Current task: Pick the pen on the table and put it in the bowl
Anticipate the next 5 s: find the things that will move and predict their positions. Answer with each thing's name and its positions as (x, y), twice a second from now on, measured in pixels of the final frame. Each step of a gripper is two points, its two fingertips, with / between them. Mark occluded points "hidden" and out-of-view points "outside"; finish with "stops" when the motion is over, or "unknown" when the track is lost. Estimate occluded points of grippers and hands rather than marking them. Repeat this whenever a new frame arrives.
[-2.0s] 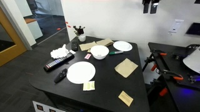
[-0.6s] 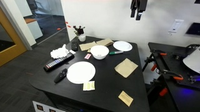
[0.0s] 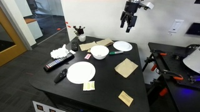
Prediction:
green-capped marker pen: (116, 53) (116, 53) (116, 53) (116, 53) (116, 53) (116, 53) (116, 53) (116, 53) (116, 52) (115, 49) (115, 41)
gripper: (122, 28)/(127, 32) (121, 35)/(126, 40) (121, 36)/(126, 41) (121, 39)/(125, 44) (118, 42)/(123, 47) (116, 45)/(120, 51) (114, 47)/(118, 53) (114, 50)/(116, 54) (114, 52)/(115, 53) (114, 50)/(114, 51) (113, 41)/(114, 42)

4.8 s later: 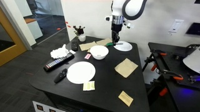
green-capped marker pen: (115, 44) (115, 37) (114, 31) (114, 30) (112, 35) (107, 37) (101, 38) (97, 38) (97, 41) (98, 45) (99, 49)
gripper: (113, 44)/(114, 46) (114, 37)/(114, 38) (113, 31)/(113, 32) (113, 31)/(113, 32) (111, 35)/(112, 36) (105, 38)/(107, 39) (100, 39)/(101, 40) (96, 39)/(98, 40) (96, 42)/(98, 43) (96, 47)/(99, 48) (97, 50)/(99, 51)

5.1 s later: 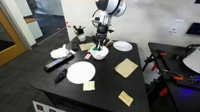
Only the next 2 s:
green-capped marker pen: (99, 49) (97, 54) stops
gripper: (97, 50)/(99, 51) (93, 47)/(102, 50) (92, 39)/(103, 42) (99, 29)/(113, 31) (102, 22)/(117, 22)

